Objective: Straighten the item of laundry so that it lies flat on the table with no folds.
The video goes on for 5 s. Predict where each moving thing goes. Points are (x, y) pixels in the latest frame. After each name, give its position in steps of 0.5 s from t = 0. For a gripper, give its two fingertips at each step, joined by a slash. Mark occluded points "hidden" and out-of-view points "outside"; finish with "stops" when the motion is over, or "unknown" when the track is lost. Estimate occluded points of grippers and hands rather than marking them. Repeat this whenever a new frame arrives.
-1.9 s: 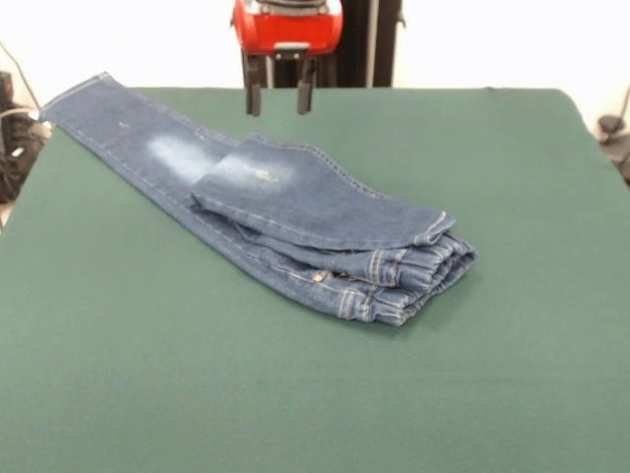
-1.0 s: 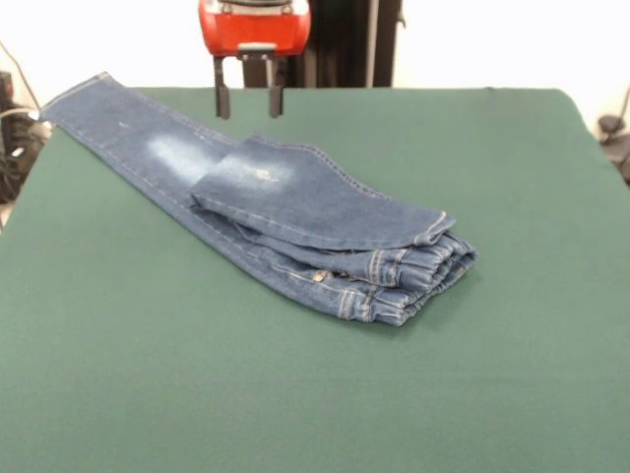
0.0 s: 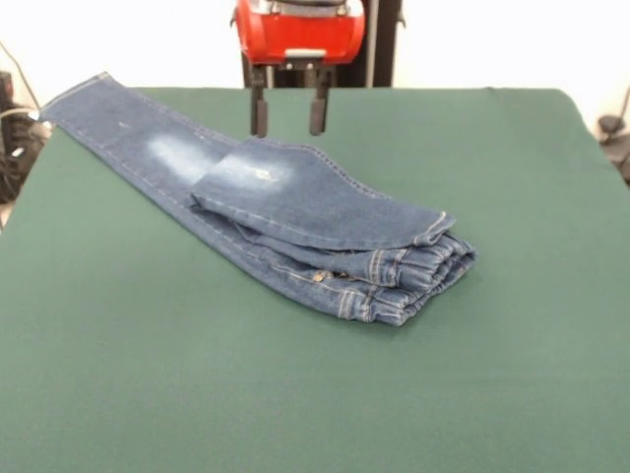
gripper: (314, 135)/(271, 137) (352, 157)/(307, 160) (403, 178)/(360, 184) (428, 201)/(387, 208) (434, 218)/(395, 226) (451, 221)/(413, 230) (458, 225)/(420, 233) (445, 249)/(406, 257) (435, 260)/(396, 267) (430, 254)/(390, 261) (428, 243)/(385, 249)

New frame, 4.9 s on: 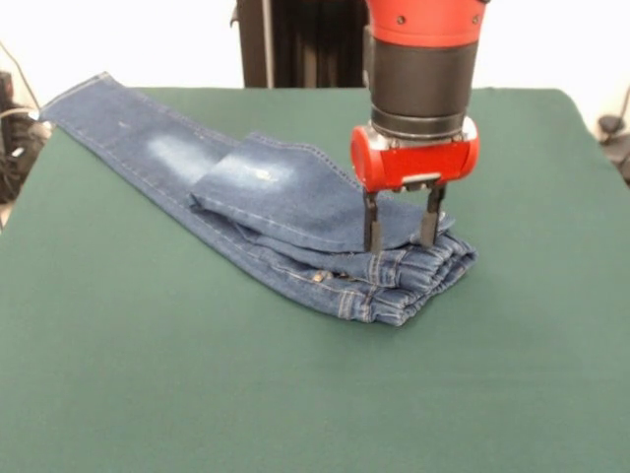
gripper: (428, 246)/(386, 253) (430, 240)/(387, 245) (440, 231)/(399, 236) (443, 225)/(400, 226) (429, 235)/(385, 232) (422, 240)/(378, 237) (427, 232)/(386, 229) (445, 226)/(404, 223) (429, 240)/(389, 236) (422, 256)/(383, 252) (420, 256)/(389, 252)

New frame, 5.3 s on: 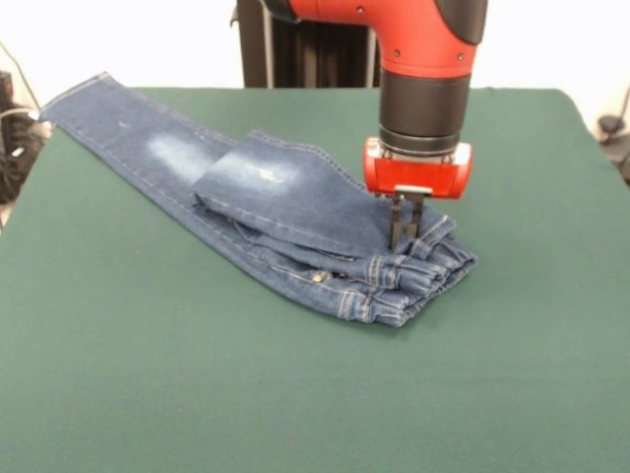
gripper: (410, 254)/(410, 254) (409, 254)/(409, 254) (404, 235)/(404, 235) (381, 212)/(381, 212) (349, 209)/(349, 209) (329, 200)/(329, 200) (283, 180)/(283, 180) (251, 165)/(251, 165) (236, 152)/(236, 152) (211, 148)/(211, 148) (187, 147)/(187, 147)

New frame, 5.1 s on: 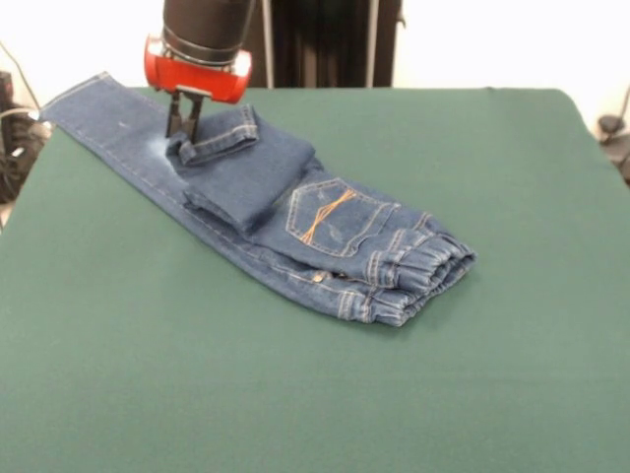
gripper: (182, 147)/(182, 147) (181, 148)/(181, 148) (183, 137)/(183, 137) (174, 123)/(174, 123) (175, 123)/(175, 123) (181, 129)/(181, 129) (155, 123)/(155, 123) (136, 111)/(136, 111) (138, 114)/(138, 114) (139, 117)/(139, 117) (126, 110)/(126, 110)

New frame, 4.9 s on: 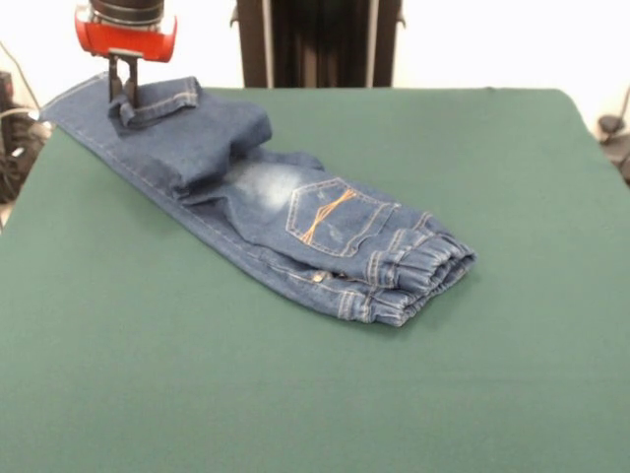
gripper: (130, 112)/(130, 112) (118, 110)/(118, 110) (110, 107)/(110, 107) (117, 105)/(117, 105) (115, 97)/(115, 97) (106, 89)/(106, 89) (97, 83)/(97, 83) (93, 77)/(93, 77) (84, 64)/(84, 64) (75, 59)/(75, 59) (77, 56)/(77, 56)

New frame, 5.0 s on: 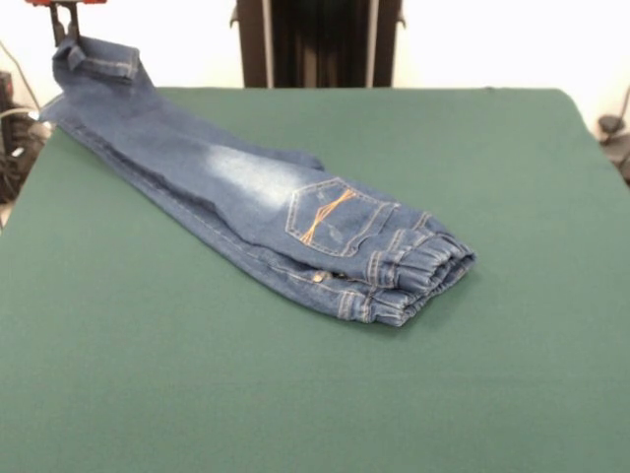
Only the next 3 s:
gripper: (77, 56)/(77, 56) (89, 62)/(89, 62) (104, 70)/(104, 70) (124, 71)/(92, 74) (122, 69)/(90, 71) (133, 64)/(99, 66) (166, 79)/(132, 83)

